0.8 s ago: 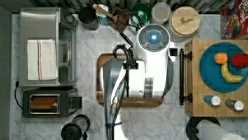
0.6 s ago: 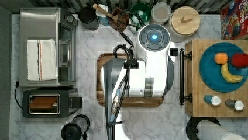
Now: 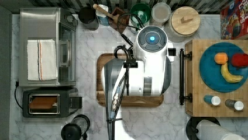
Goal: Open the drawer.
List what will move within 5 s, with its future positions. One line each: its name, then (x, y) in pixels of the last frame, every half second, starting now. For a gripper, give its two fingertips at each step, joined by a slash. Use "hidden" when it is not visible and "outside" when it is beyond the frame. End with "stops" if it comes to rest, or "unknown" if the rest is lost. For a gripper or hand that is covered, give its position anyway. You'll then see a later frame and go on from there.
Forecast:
wooden drawer with black handle: (213, 78) (213, 78) (213, 78) (213, 78) (213, 78) (213, 78) (213, 78) (213, 78) (211, 78) (205, 78) (197, 78)
gripper: (151, 69)/(136, 57) (154, 66)/(136, 59) (167, 69)/(149, 68) (183, 69)/(165, 69) (190, 64)/(172, 65) (191, 63)/(173, 64) (189, 69)/(172, 70) (186, 74)/(169, 73) (184, 74)/(168, 73) (176, 74)/(161, 72) (162, 71)/(146, 72)

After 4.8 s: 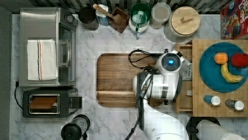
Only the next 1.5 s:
wooden drawer with black handle: (200, 78) (193, 78) (187, 78) (180, 78)
gripper: (169, 72)/(154, 72) (150, 71)/(135, 72) (147, 72)/(131, 72) (146, 73)/(131, 72)

